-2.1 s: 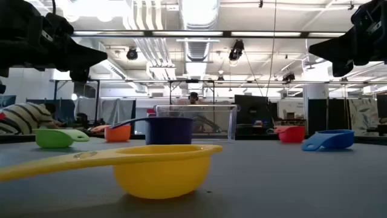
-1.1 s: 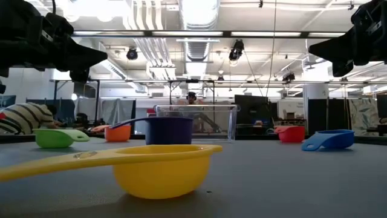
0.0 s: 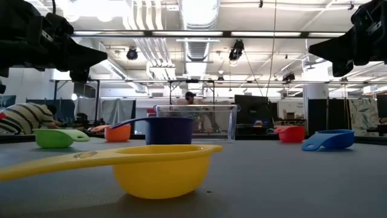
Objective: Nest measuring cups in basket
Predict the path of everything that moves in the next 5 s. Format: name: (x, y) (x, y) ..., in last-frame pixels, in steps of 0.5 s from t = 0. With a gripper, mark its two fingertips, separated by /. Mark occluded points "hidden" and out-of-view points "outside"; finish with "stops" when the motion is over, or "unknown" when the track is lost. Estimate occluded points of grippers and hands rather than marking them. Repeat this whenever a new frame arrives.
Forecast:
robot's left gripper: (107, 57)/(107, 57) (107, 57)/(107, 57) (107, 57)/(107, 57) (107, 57)/(107, 57) (110, 60)/(110, 60) (110, 58)/(110, 58) (113, 55)/(113, 55) (134, 60)/(135, 60) (122, 94)/(128, 95) (127, 114)/(132, 114) (120, 123)/(126, 125)

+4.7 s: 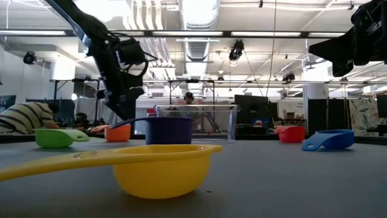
orange measuring cup: (115, 133) (113, 133) (112, 133) (116, 104) (139, 72) (155, 74) (163, 93) (165, 101) (166, 104) (166, 125) (166, 130)
robot's left gripper: (124, 121)/(130, 122) (118, 126)/(124, 128) (119, 131)/(120, 131) (122, 99)/(122, 99) (139, 60)/(139, 60) (160, 66)/(160, 66) (167, 89)/(167, 89) (169, 98)/(169, 98) (170, 98)/(170, 97) (171, 98)/(171, 96) (210, 66)/(214, 62)

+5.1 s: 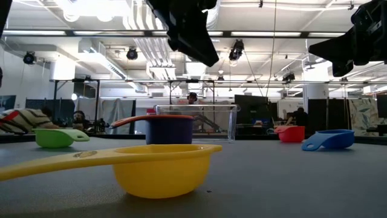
robot's left gripper: (210, 64)/(214, 60) (186, 38)/(188, 32) (157, 31)/(155, 20) (143, 33)/(140, 24) outside outside (136, 13)/(136, 8) (132, 26)/(131, 23) (129, 28)/(128, 25) (128, 32)/(127, 29) (129, 29)/(128, 26)
robot's right gripper: (311, 56)/(311, 56) (311, 56)/(311, 56) (311, 56)/(311, 56) (308, 35)/(308, 35) (308, 60)/(308, 60) (306, 69)/(310, 73) (300, 77)/(310, 81) (291, 114)/(304, 114) (277, 125)/(288, 122) (282, 117)/(290, 113) (295, 126)/(301, 120)

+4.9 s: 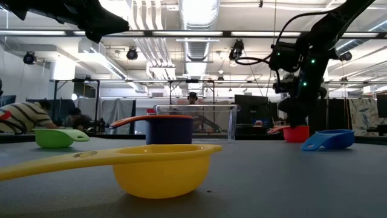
red measuring cup: (294, 133) (291, 125) (289, 116) (242, 68) (193, 67) (171, 90) (166, 113) (166, 124) stops
robot's left gripper: (129, 29)/(128, 26) (130, 31)/(129, 28) (130, 32)/(129, 29) (130, 32)/(129, 30) (128, 40)/(128, 38) (117, 29)/(117, 26) (115, 31)/(114, 28) (118, 37)/(118, 34) (119, 38)/(118, 35) (123, 41)/(122, 39) (131, 51)/(131, 50)
robot's right gripper: (294, 124)/(300, 119) (299, 134)/(303, 131) (284, 112)/(284, 112) (237, 40)/(237, 40) (188, 53)/(188, 53) (172, 84)/(172, 84) (174, 87)/(174, 88) (178, 87)/(178, 90) (181, 77)/(180, 80) (223, 37)/(221, 41) (229, 44)/(227, 47)

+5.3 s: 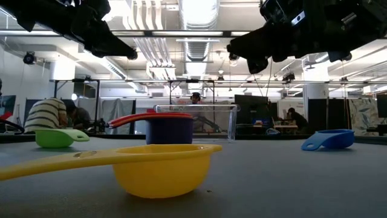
robot's left gripper: (134, 55)/(133, 53) (135, 54)/(134, 53) (135, 54)/(134, 52) (135, 55)/(134, 54) (129, 65)/(128, 62) (124, 46)/(121, 40) (120, 39)/(116, 33) (119, 41)/(115, 35) (119, 42)/(115, 37) (122, 47)/(118, 42) (122, 57)/(119, 52)
robot's right gripper: (229, 42)/(227, 45) (229, 43)/(227, 46) (237, 53)/(236, 56) (288, 39)/(286, 43) outside outside outside outside outside outside (301, 64)/(301, 64)

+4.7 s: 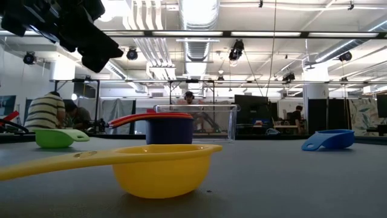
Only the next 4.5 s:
orange measuring cup: (166, 130) (166, 130) (166, 130) (169, 130) (172, 130) stops
red measuring cup: (166, 125) (166, 125) (166, 125) (169, 125) (172, 125) stops
teal measuring cup: hidden (242, 59) (201, 85) (192, 98) (182, 111) (174, 121) stops
dark purple measuring cup: (166, 133) (166, 133) (166, 133) (169, 133) (172, 133) stops
robot's left gripper: (122, 55)/(119, 49) (121, 57)/(117, 51) (111, 44)/(107, 39) (93, 42)/(88, 38) (93, 39)/(88, 36) (96, 49)/(93, 45) (93, 64)/(92, 60) (92, 81)/(91, 80) (69, 108)/(63, 106) (82, 118)/(87, 116)
robot's right gripper: outside (239, 56)/(239, 56) (204, 80)/(204, 80) (174, 89)/(174, 89) (179, 109)/(178, 110) (188, 77)/(185, 82) (198, 39)/(194, 44) (218, 40)/(215, 45) stops

